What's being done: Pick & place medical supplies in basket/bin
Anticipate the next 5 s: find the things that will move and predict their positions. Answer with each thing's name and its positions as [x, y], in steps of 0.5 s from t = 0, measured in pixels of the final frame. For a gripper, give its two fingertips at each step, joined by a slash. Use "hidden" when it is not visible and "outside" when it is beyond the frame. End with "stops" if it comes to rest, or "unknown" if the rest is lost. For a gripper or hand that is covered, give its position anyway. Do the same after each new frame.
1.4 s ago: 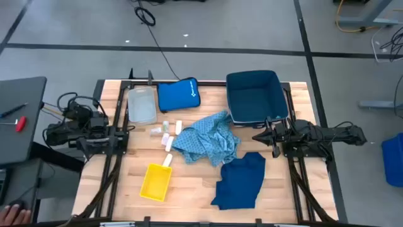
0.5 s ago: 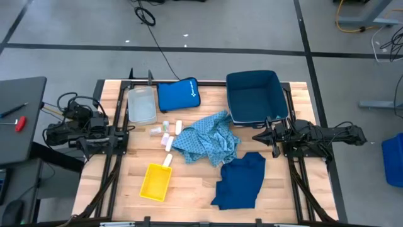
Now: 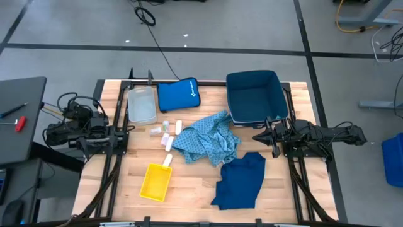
robot's left gripper: [110, 157]/[90, 159] [110, 157]/[90, 159] [110, 157]/[90, 159] [110, 157]/[90, 159] [111, 156]/[91, 158] [118, 144]/[99, 153] [151, 115]/[151, 125] [146, 103]/[151, 107] [154, 113]/[156, 122] [155, 114]/[157, 122] [157, 115]/[158, 124]
robot's right gripper: [252, 138]/[252, 138] [252, 138]/[252, 138] [252, 137]/[252, 137] [252, 134]/[252, 134] [252, 136]/[252, 136] [252, 134]/[252, 134] [252, 127]/[252, 127] [253, 124]/[253, 124] [252, 126]/[252, 126] [253, 126]/[253, 126] [252, 129]/[252, 129]

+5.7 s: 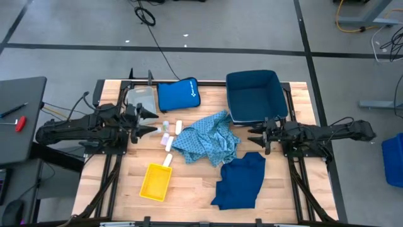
robot's left gripper: [159, 117]/[158, 128] [167, 120]/[166, 131] [170, 121]/[173, 131] [171, 120]/[176, 129] [174, 121]/[180, 128] [178, 117]/[185, 123] [184, 119]/[191, 126] [173, 123]/[181, 131] [176, 120]/[183, 128] [176, 119]/[183, 128] [176, 123]/[181, 132]
robot's right gripper: [247, 138]/[247, 131] [243, 139]/[243, 129] [233, 136]/[234, 125] [235, 134]/[236, 122] stops

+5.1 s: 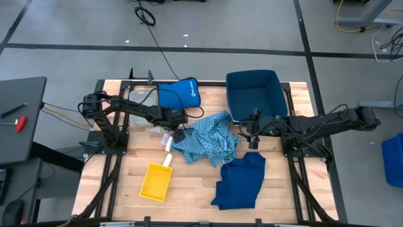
white gauze roll: hidden hidden [182, 121] [176, 124] [165, 141] [159, 159] [155, 169] [156, 175] [155, 179] stops
robot's left gripper: [176, 123]/[180, 132] [178, 127]/[179, 128] [183, 118]/[184, 120] [180, 123]/[180, 124] [170, 145]/[170, 146] [162, 163]/[162, 164] [156, 169]/[155, 170] [157, 175]/[157, 176] [154, 176]/[154, 178] [157, 171]/[156, 183] [165, 157]/[168, 167]
robot's right gripper: [238, 133]/[239, 122] [238, 133]/[239, 122] [238, 134]/[239, 122] [235, 135]/[236, 123] [230, 138]/[230, 125] [225, 146]/[224, 134] stops

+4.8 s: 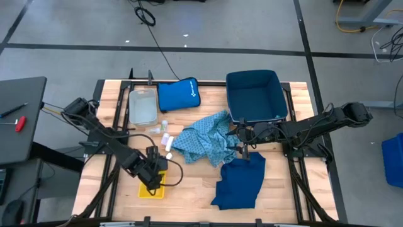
white gauze roll: [166, 160] hidden hidden hidden hidden [175, 158] [164, 173] [155, 184] [153, 186] [153, 188] [153, 191]
robot's left gripper: [164, 162]/[165, 173] [166, 152]/[171, 160] [166, 155]/[171, 163] [163, 157]/[168, 164] [168, 159]/[169, 160] [175, 156]/[175, 157] [167, 168]/[167, 170] [154, 186]/[155, 187] [152, 185]/[153, 187] [153, 182]/[153, 192] [173, 178]/[173, 189]

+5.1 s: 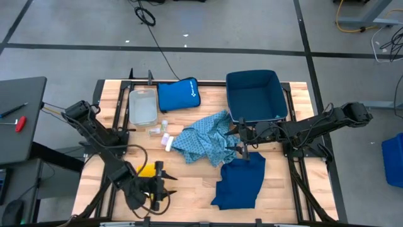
robot's left gripper: [178, 178]/[178, 189] [203, 177]/[199, 188] [202, 155]/[199, 165] [193, 147]/[191, 156] [187, 143]/[186, 151] [185, 147]/[185, 154] [183, 148]/[184, 154] [180, 160]/[180, 164] [178, 151]/[179, 156] [173, 143]/[175, 148] [170, 145]/[173, 150]
robot's right gripper: [225, 148]/[224, 136] [225, 149]/[223, 136] [225, 149]/[223, 136] [225, 149]/[223, 137] [220, 158]/[218, 147] [219, 159]/[217, 150] [220, 161]/[218, 152] stops

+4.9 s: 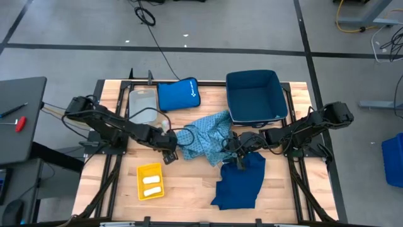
white gauze roll: hidden hidden hidden hidden hidden hidden hidden [159, 166] [153, 173] stops
robot's left gripper: [170, 145]/[173, 150] [169, 142]/[171, 146] [168, 139]/[171, 145] [167, 135]/[171, 142] [165, 137]/[167, 141] [162, 142]/[163, 144] [167, 143]/[167, 145] [161, 166]/[161, 167] [152, 175]/[152, 177] [149, 177]/[149, 179] [150, 173]/[149, 182]

